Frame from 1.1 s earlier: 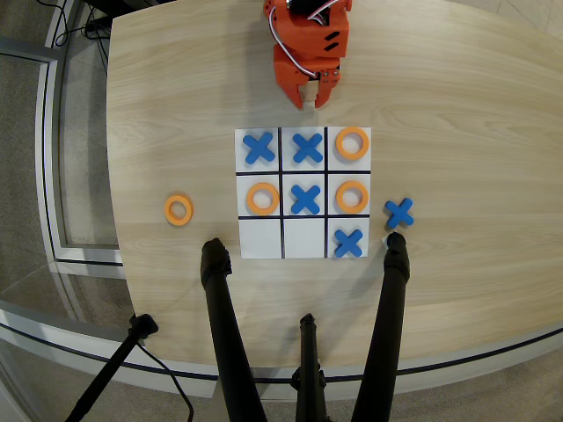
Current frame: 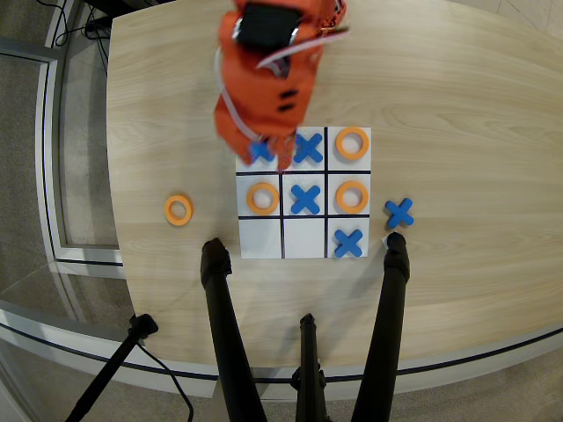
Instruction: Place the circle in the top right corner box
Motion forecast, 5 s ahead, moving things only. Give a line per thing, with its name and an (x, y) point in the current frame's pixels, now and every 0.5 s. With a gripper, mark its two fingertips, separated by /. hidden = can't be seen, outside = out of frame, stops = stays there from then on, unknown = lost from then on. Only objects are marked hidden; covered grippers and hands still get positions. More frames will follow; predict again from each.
gripper: (255, 163)/(273, 166) (192, 217)/(209, 225) (184, 222)/(199, 229) (181, 221)/(195, 228) (182, 213)/(197, 221) (182, 207)/(196, 216) (194, 171)/(208, 181) (204, 172)/(206, 174) (205, 199)/(208, 200) (296, 216)/(299, 217) (282, 240)/(285, 241)

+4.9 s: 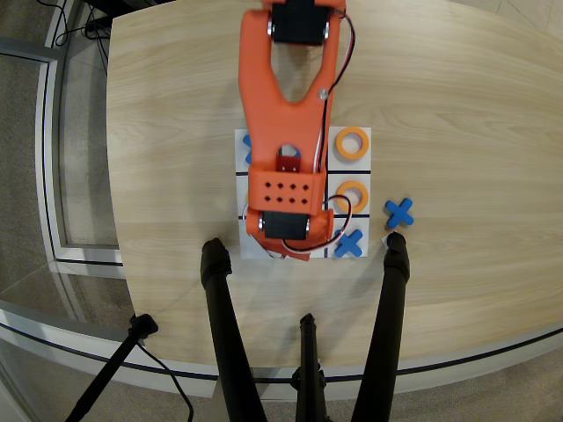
gripper: (282, 235)/(285, 236) (278, 252)/(280, 253) (274, 245)/(276, 246) (274, 248)/(276, 249) (271, 247)/(275, 248) (268, 249)/(276, 252) (310, 124)/(320, 124) (306, 98)/(307, 97) (236, 68)/(237, 68) (223, 28)/(223, 28) (223, 28)/(223, 28)

